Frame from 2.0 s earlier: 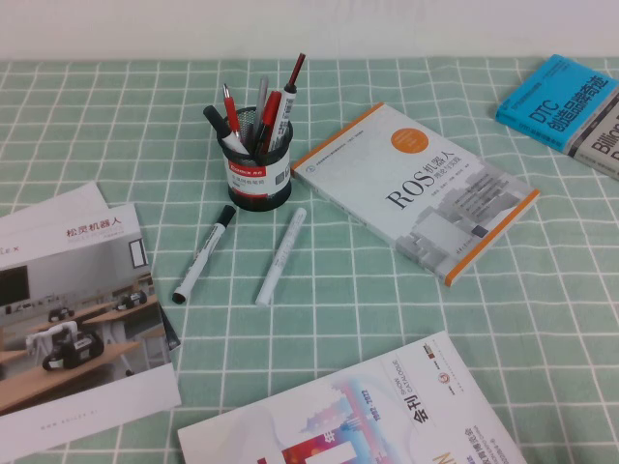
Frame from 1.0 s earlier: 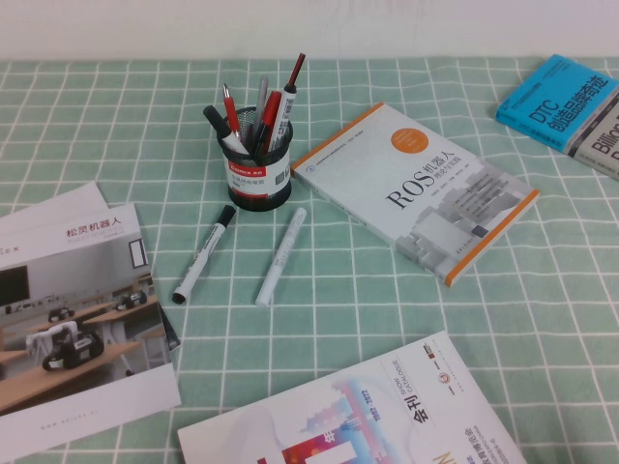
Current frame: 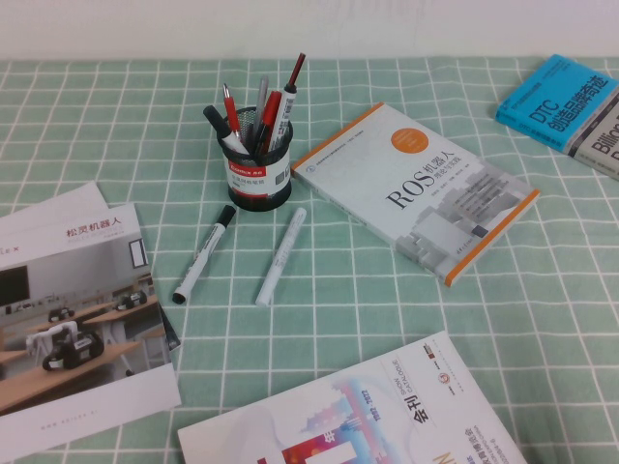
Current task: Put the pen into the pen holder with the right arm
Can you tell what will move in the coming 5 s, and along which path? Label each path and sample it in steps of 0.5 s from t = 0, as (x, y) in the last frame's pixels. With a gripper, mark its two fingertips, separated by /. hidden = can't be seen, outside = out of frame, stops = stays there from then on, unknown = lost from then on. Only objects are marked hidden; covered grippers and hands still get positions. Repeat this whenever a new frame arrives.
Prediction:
white marker pen: (281, 256) (281, 256) (281, 256) (281, 256) (281, 256) (283, 259) (286, 265) (289, 270) (317, 192) (328, 134) (275, 83)
black robot gripper: outside outside outside (346, 263)/(389, 255) (288, 248)/(330, 248) (268, 246)/(304, 248) (273, 254)/(300, 253) (279, 261)/(296, 257) (301, 181)/(321, 176) (313, 107)/(335, 94) (263, 62)/(285, 54)

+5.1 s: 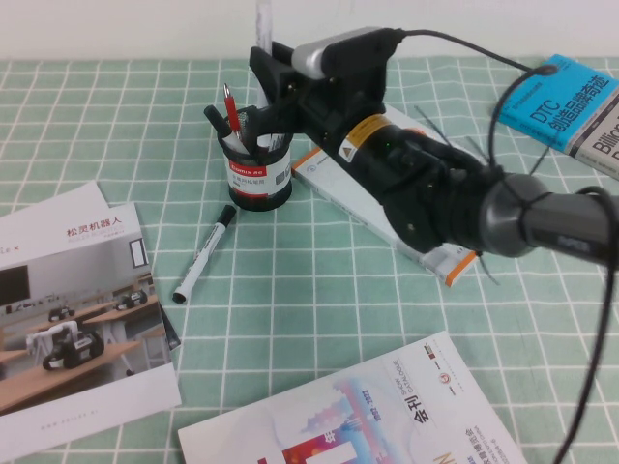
white marker pen: (264, 72) (260, 95) (258, 116) (254, 128) stops
black robot gripper: (253, 53)/(276, 46) (247, 70)/(269, 63) (245, 90)/(270, 82) (238, 84)/(274, 75) outside outside outside outside outside outside outside

